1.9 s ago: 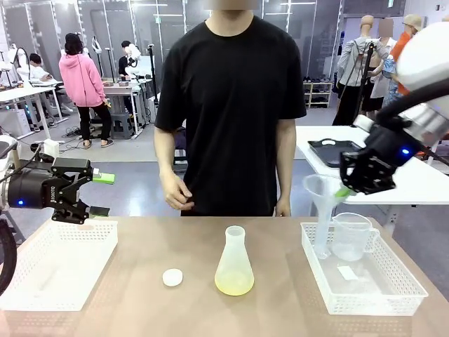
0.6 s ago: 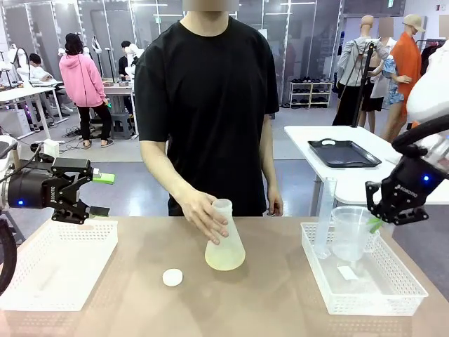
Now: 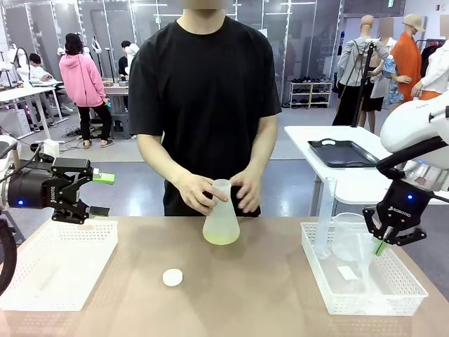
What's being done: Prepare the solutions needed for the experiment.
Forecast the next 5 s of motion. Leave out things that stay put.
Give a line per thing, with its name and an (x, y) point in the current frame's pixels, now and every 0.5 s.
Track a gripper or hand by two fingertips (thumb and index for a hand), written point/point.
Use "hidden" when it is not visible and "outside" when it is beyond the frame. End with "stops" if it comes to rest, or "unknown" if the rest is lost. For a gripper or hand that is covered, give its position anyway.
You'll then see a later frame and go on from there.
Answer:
conical flask with yellow liquid: (221, 214) (217, 213) (214, 215) (212, 214) (211, 213) (214, 213) (212, 215) (206, 225) (204, 258) stops
white screw cap: (173, 277) (173, 277) (174, 248) (189, 214) (206, 181) (210, 183) (208, 184) (203, 194) (203, 227) stops
translucent plastic funnel: (362, 253) (361, 271) (361, 273) (365, 270) (369, 267) stops
hand on the left: (213, 182)/(227, 200) (186, 239)/(176, 255) (180, 237)/(168, 255) (197, 208)/(183, 219) (217, 176)/(201, 178) (203, 167)/(195, 172) (214, 162)/(203, 180) (203, 184)/(202, 201) (206, 220)/(200, 237) (205, 217)/(189, 230) (178, 213)/(172, 216)
hand on the right: (229, 182)/(238, 197) (212, 189)/(223, 200) (205, 194)/(216, 202) (203, 192)/(212, 200) (201, 190)/(208, 197) (203, 192)/(213, 199) (202, 192)/(210, 200) (210, 193)/(224, 202) (271, 197)/(275, 199) (269, 208)/(272, 213) (263, 211)/(265, 216)
robot's right gripper: (377, 254)/(376, 253) (381, 258)/(369, 251) (383, 258)/(367, 249) (383, 258)/(367, 249) (383, 258)/(367, 249) (373, 239)/(358, 230) (329, 179)/(319, 165) (320, 175)/(313, 153) (316, 183)/(313, 156) stops

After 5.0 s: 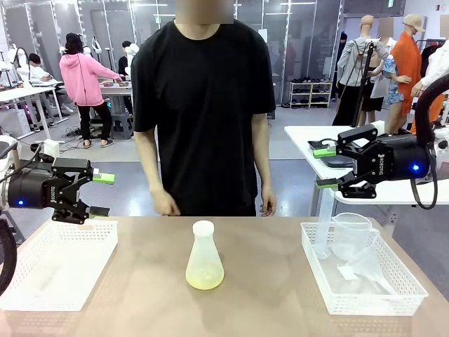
translucent plastic funnel: (369, 267) (369, 267) (369, 267) (369, 267) (368, 259) (362, 219) (354, 192) hidden hidden hidden hidden
white perforated basket: (361, 269) (361, 269) (361, 269) (361, 269) (360, 261) (353, 220) (341, 178) (338, 152) (341, 147) stops
translucent graduated cylinder: (325, 219) (325, 219) (325, 219) (325, 219) (324, 212) (323, 180) (319, 148) (320, 131) (326, 130) stops
clear measuring jug: (351, 237) (351, 237) (351, 237) (351, 237) (350, 230) (345, 194) (337, 161) (335, 141) (340, 139) stops
hand on the left: (178, 213)/(172, 216) (200, 207)/(195, 212) (234, 205)/(232, 211) (316, 228)/(320, 239) (365, 273)/(375, 291) (353, 223)/(360, 234) (339, 177)/(345, 185) (335, 148)/(341, 156) (335, 142)/(343, 150) (340, 152)/(347, 160) (347, 166)/(352, 175)
hand on the right: (263, 211)/(265, 216) (266, 204)/(268, 209) (273, 197)/(274, 202) (297, 198)/(296, 203) (315, 206)/(312, 214) (317, 177)/(313, 185) (315, 145)/(311, 153) (318, 126)/(313, 133) (325, 126)/(321, 132) (326, 128)/(323, 135) outside
robot's left gripper: (116, 181)/(110, 211) (118, 182)/(113, 212) (132, 194)/(131, 209) (148, 190)/(152, 197) (145, 191)/(150, 198) (162, 214)/(164, 206) (181, 228)/(185, 209) (182, 228)/(185, 209) (180, 238)/(185, 217) (182, 247)/(189, 226) (192, 250)/(199, 230)

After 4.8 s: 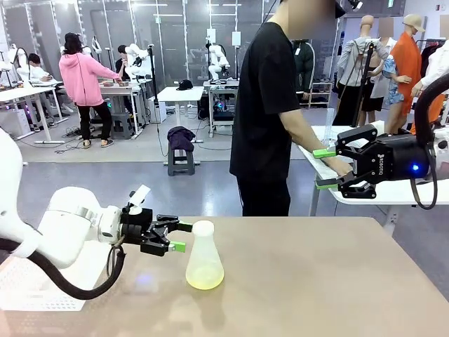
conical flask with yellow liquid: (204, 258) (204, 258) (204, 258) (205, 258) (205, 258) (204, 257) (202, 255) (188, 229) (163, 197) (101, 186) (45, 194)
white screw cap: (203, 228) (203, 228) (204, 228) (204, 228) (204, 227) (202, 225) (201, 223) (189, 195) (166, 161) (97, 150) (32, 158)
robot's left gripper: (188, 249)/(194, 228) (199, 253)/(206, 233) (210, 253)/(217, 233) (221, 250)/(227, 233) (224, 246)/(227, 237) (225, 239)/(226, 238) (224, 236)/(225, 232) (220, 213)/(221, 209) (190, 175)/(191, 172) (122, 160)/(124, 156) (54, 169)/(55, 164)

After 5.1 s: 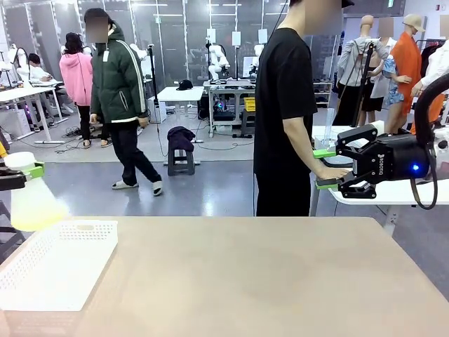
conical flask with yellow liquid: (34, 196) (34, 198) (39, 210) (46, 225) (53, 236) (59, 245) (62, 249) (64, 249) stops
white screw cap: (20, 160) (21, 163) (28, 177) (36, 194) (44, 206) (51, 215) (55, 218) (57, 219) stops
robot's left gripper: (48, 171)/(50, 167) (50, 174)/(51, 169) (53, 183)/(55, 178) (61, 208)/(64, 203) (65, 219)/(68, 214) (72, 226)/(75, 222) (75, 230)/(78, 225) (75, 233)/(81, 224) (67, 238)/(78, 221) (57, 241)/(68, 223) (59, 241)/(70, 223)

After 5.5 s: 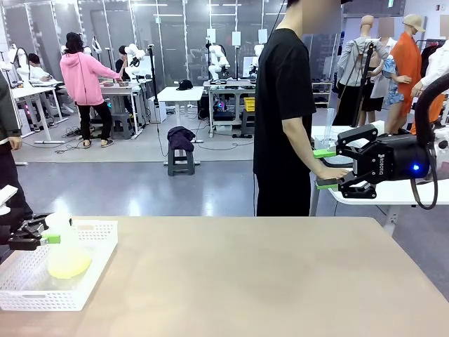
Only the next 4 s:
robot's left gripper: (59, 241)/(70, 223) (59, 241)/(70, 223) (57, 241)/(68, 223) (42, 236)/(53, 217) (22, 230)/(34, 210) (2, 205)/(22, 196) (12, 170)/(38, 179) (53, 154)/(74, 181) (76, 162)/(90, 192)

